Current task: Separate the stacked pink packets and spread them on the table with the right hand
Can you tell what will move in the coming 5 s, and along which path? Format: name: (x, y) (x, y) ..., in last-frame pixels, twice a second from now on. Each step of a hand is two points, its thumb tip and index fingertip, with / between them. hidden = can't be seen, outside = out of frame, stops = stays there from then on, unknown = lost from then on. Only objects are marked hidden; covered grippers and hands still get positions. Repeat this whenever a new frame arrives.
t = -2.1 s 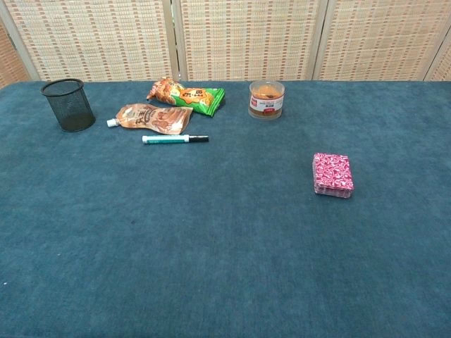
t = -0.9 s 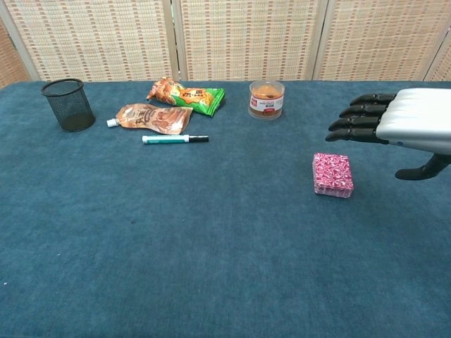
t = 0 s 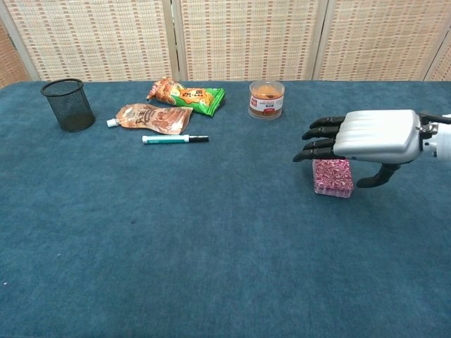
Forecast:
thick pink patterned card packet: (333, 173) (330, 171) (329, 170) (330, 170) (329, 168) (333, 161) (350, 151) (419, 160) (419, 172) (413, 176) (412, 177)
five-fingered robot hand: (357, 184)/(293, 160) (347, 181)/(293, 165) (345, 181)/(302, 170) (346, 181)/(307, 172) (344, 180)/(306, 169) (347, 175)/(310, 164) (360, 163)/(325, 150) (429, 173)/(391, 156) (428, 185)/(388, 167) (424, 184)/(364, 155) (381, 165)/(319, 144)

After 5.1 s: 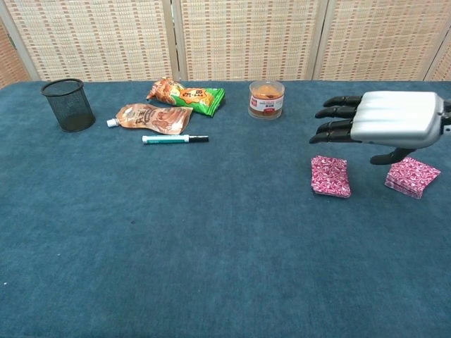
thin pink patterned card packet: (330, 176) (330, 176) (330, 176) (332, 176) (333, 176) (332, 174) (329, 174) (323, 200) (318, 230) stops
five-fingered robot hand: (371, 161)/(309, 142) (348, 175)/(294, 166) (345, 180)/(304, 170) (346, 180)/(306, 170) (347, 179)/(308, 171) (346, 178)/(308, 168) (345, 177)/(305, 170) (340, 202)/(297, 196) (337, 228)/(281, 222) (338, 228)/(265, 221) outside

